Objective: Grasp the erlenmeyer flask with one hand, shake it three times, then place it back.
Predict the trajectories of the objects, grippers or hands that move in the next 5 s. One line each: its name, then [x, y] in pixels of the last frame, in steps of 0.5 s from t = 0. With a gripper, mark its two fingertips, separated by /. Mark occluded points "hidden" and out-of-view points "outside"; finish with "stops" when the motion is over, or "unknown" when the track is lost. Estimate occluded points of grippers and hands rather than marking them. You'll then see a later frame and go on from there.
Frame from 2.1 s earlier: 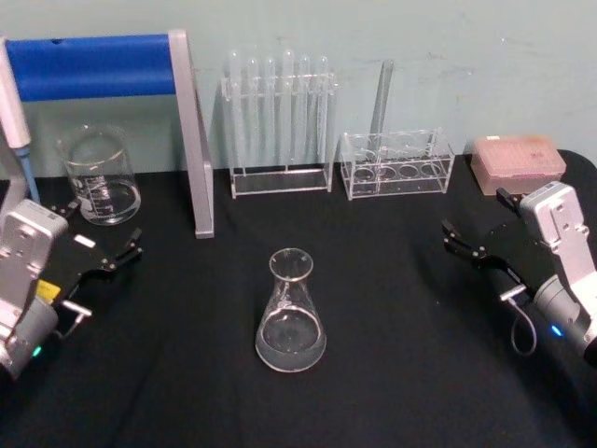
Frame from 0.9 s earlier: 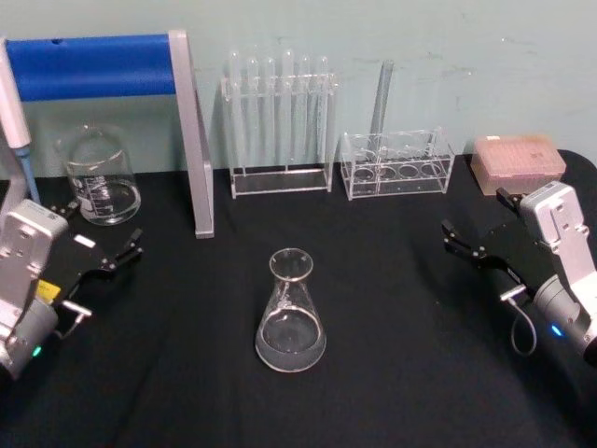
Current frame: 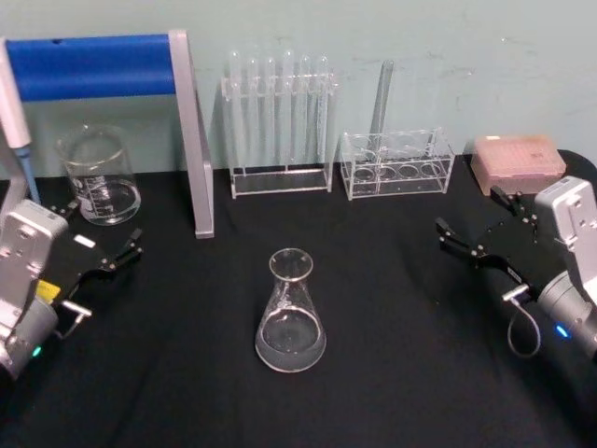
robot's right gripper: [443, 221]/[495, 191] [407, 248]/[452, 212] [373, 287]/[409, 244] [344, 319]/[373, 268] [311, 324]/[337, 268] [290, 304]/[318, 252] [275, 291]/[304, 243] [265, 292]/[294, 244] [264, 294]/[293, 246] [268, 285]/[287, 252] [272, 279]/[285, 257]

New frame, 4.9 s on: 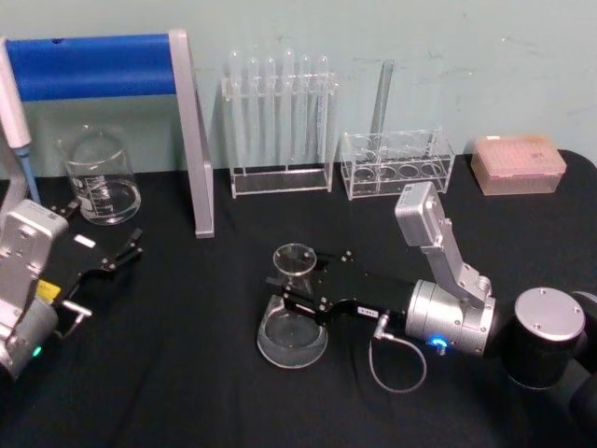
glass erlenmeyer flask: [293, 311] [297, 285] [301, 269] [305, 253] [302, 249] [275, 290] [257, 343] [254, 352] [291, 262] [350, 197] [370, 189]
robot's right gripper: [272, 279]/[285, 257] [276, 253]/[289, 231] [286, 207]/[302, 185] [289, 203]/[305, 181] [285, 208]/[301, 186] [253, 251]/[266, 224] [230, 318]/[237, 283] [226, 337]/[231, 300] [257, 233]/[273, 207] [333, 155]/[357, 140] [360, 144]/[386, 132]

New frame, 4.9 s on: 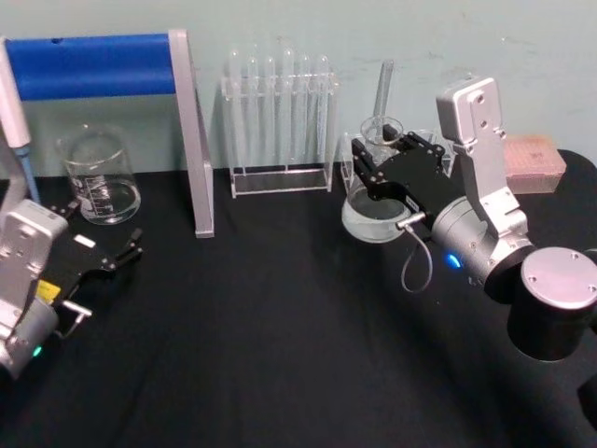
glass erlenmeyer flask: [377, 185] [340, 204] [293, 259] [281, 276] [321, 234] [361, 193] [385, 181] [327, 213] [272, 276] [273, 277] [322, 223]
robot's right gripper: [361, 143]/[387, 131] [322, 164]/[347, 149] [260, 225]/[282, 204] [232, 261]/[252, 235] [283, 197]/[305, 178] [344, 152]/[368, 139] [371, 140]/[396, 128] [311, 170]/[335, 155] [244, 241]/[265, 218] [236, 254]/[256, 230] [297, 184]/[320, 166]

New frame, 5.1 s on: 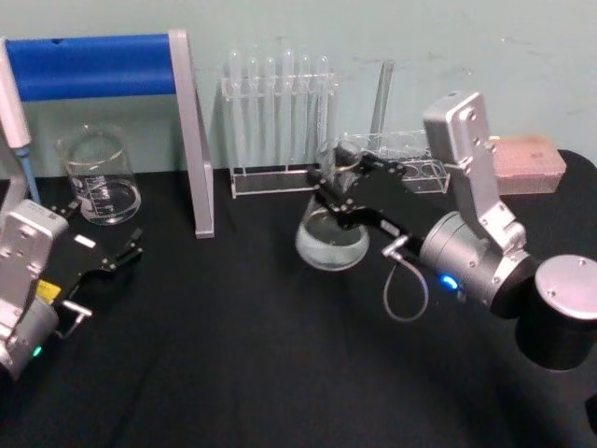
glass erlenmeyer flask: [334, 210] [372, 186] [371, 187] [346, 204] [319, 229] [304, 248] [298, 265] [298, 275] [299, 285] [300, 294] [300, 301]
robot's right gripper: [312, 171]/[335, 155] [357, 144]/[381, 131] [356, 145]/[380, 132] [328, 164]/[352, 149] [299, 189]/[321, 171] [285, 211]/[306, 191] [278, 231]/[298, 211] [277, 244]/[297, 224] [278, 252]/[297, 232] [281, 261]/[300, 241] [281, 267]/[300, 247]

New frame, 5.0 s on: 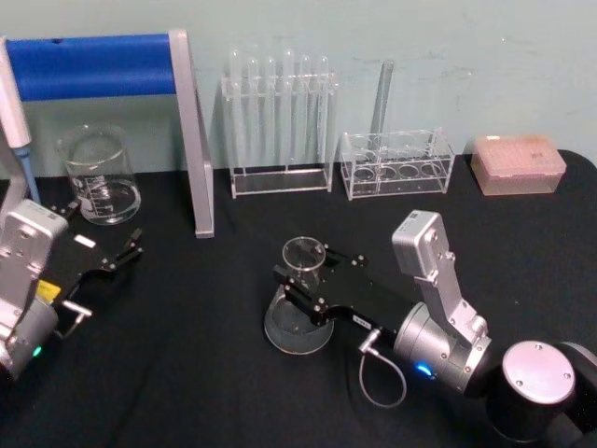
robot's right gripper: [281, 267]/[300, 247] [280, 268]/[299, 249] [271, 277]/[308, 239] [273, 281]/[314, 238] [314, 312]/[350, 263] [374, 279]/[416, 235] [406, 192]/[460, 166] [401, 208]/[454, 188] stops

